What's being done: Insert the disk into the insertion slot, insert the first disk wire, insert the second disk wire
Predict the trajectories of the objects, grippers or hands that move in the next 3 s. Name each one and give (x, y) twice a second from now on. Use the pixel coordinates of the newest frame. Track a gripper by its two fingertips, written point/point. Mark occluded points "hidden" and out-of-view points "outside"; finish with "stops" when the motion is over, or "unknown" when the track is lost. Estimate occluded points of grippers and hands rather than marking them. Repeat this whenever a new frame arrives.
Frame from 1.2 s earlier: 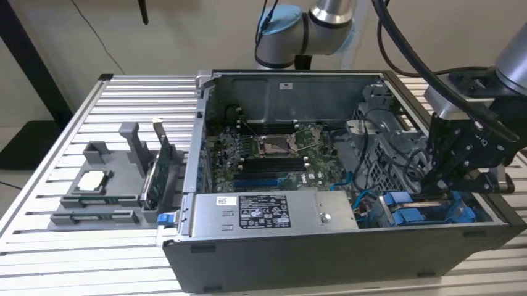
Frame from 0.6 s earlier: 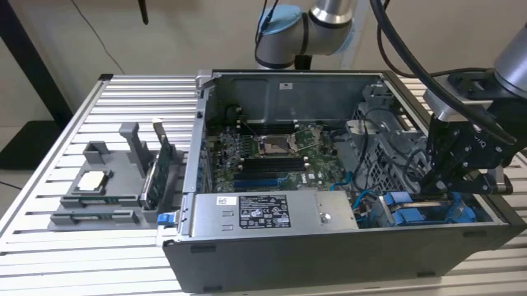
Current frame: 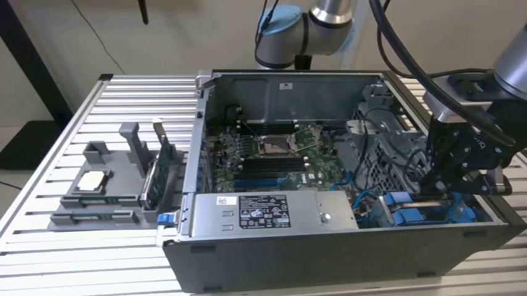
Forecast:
gripper: (428, 187)/(430, 190) (427, 188)/(429, 192) (425, 189)/(428, 194) (429, 180)/(434, 189) (434, 174)/(439, 182) (437, 170)/(442, 178) (438, 168)/(443, 177)

